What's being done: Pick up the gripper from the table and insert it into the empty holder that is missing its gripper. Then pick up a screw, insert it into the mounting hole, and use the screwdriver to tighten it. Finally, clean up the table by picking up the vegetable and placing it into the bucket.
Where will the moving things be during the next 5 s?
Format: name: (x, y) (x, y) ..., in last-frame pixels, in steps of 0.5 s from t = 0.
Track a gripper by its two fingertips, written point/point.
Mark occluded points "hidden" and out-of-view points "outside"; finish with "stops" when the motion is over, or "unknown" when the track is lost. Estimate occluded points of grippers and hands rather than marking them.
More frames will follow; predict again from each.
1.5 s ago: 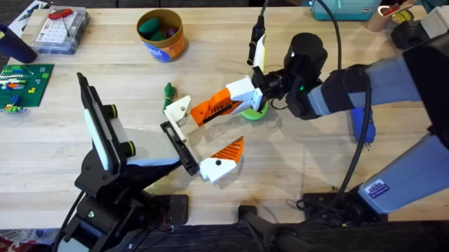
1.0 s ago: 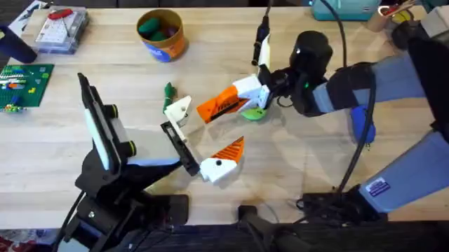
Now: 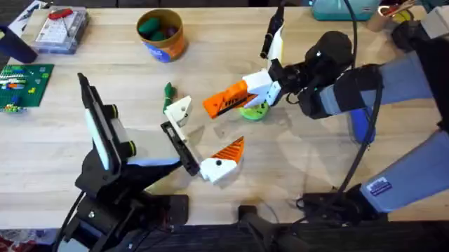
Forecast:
orange gripper finger: (220, 103) (215, 107) (210, 112) (205, 113) (203, 111) (202, 111) (200, 111) (200, 111) (200, 110) (201, 107) (204, 101)
robot's right gripper: (229, 100)/(229, 100) (226, 100)/(226, 100) (220, 108)/(220, 108) (214, 108)/(214, 108) (213, 107)/(213, 107) (210, 108)/(210, 108) (208, 108)/(208, 108) (208, 108)/(208, 108) (207, 108)/(207, 108) (207, 115)/(207, 115) (211, 98)/(211, 98)

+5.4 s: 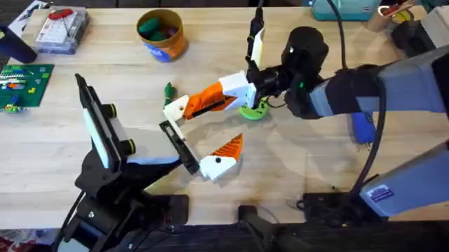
robot's right gripper: (206, 102)/(206, 102) (204, 105)/(204, 105) (200, 106)/(200, 106) (198, 105)/(198, 105) (196, 104)/(196, 104) (197, 103)/(197, 103) stops

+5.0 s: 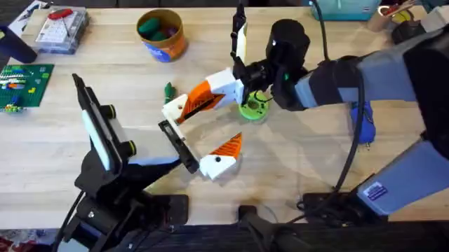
robot's right gripper: (195, 101)/(195, 101) (191, 89)/(196, 104) (190, 82)/(198, 104) (222, 50)/(225, 78) (224, 67)/(227, 89) (212, 93)/(218, 109) (208, 89)/(214, 106) (207, 94)/(211, 107) (209, 101)/(209, 101) (207, 102)/(207, 102) (205, 103)/(205, 103)

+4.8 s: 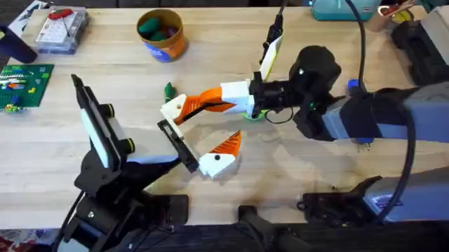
robot's right gripper: (205, 102)/(205, 102) (205, 103)/(205, 103) (205, 100)/(205, 100) (204, 100)/(204, 100) (202, 98)/(202, 98) (199, 97)/(199, 97) (200, 98)/(200, 98) (201, 100)/(201, 100) (201, 100)/(201, 100) (195, 94)/(203, 112) (198, 89)/(206, 108)

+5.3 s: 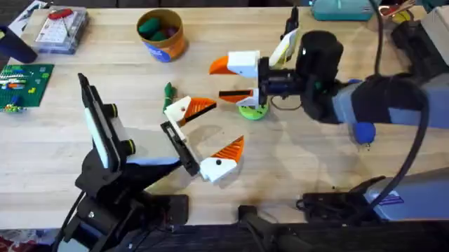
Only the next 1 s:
robot's right gripper: (214, 71)/(222, 93) (243, 33)/(255, 55) (269, 63)/(299, 62)

